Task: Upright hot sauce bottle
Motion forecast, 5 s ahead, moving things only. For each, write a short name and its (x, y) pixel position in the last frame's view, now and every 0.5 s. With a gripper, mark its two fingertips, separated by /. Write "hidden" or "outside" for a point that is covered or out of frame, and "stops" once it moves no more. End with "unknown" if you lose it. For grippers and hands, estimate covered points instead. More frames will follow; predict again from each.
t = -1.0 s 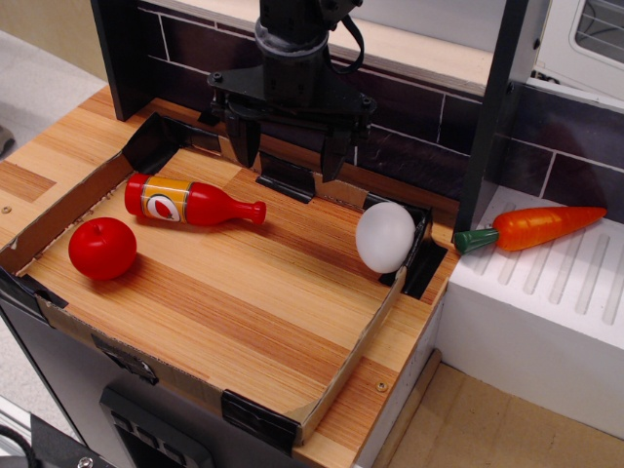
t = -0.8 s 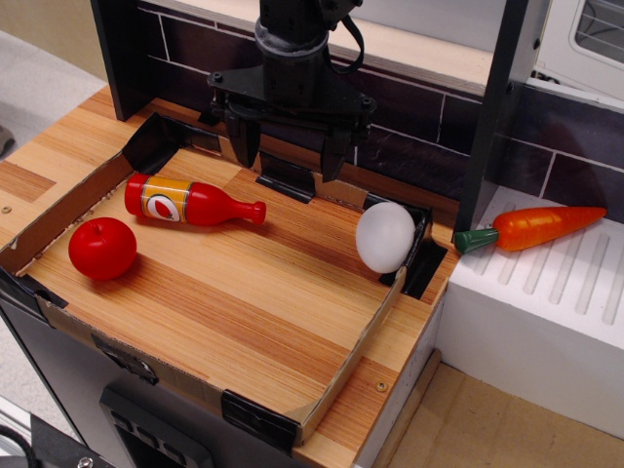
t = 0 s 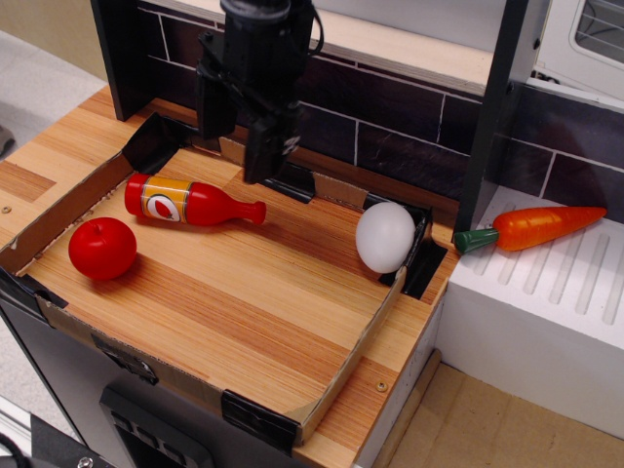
red hot sauce bottle: (189, 203) (189, 203) (189, 203) (189, 203) (189, 203) (200, 202) (234, 184) (237, 164) (219, 164) (258, 192) (272, 210)
black robot gripper: (212, 138)/(254, 182) (256, 151)/(254, 211) (268, 164)/(252, 224) (260, 180)/(245, 228) (255, 201)/(244, 237) (263, 207)/(258, 230) (297, 175)/(296, 196) (291, 123)/(293, 140) (267, 103)/(262, 124) (286, 129)/(289, 149) (282, 136)/(292, 159)

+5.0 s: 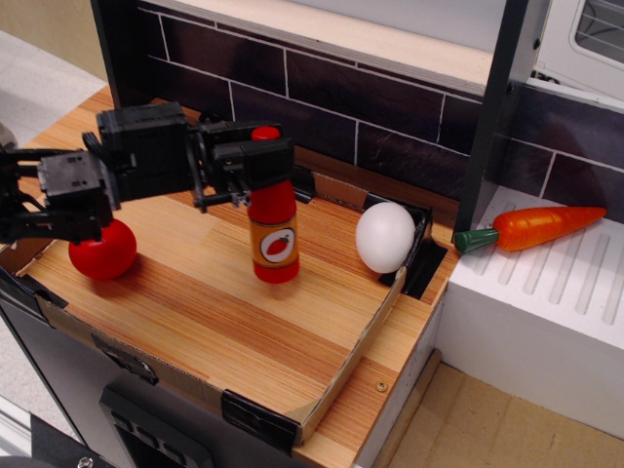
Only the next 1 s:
red hot sauce bottle: (272, 210) (283, 238) (277, 247)
black robot gripper: (282, 136)/(292, 159) (286, 166)/(301, 192) (262, 164)/(293, 202)

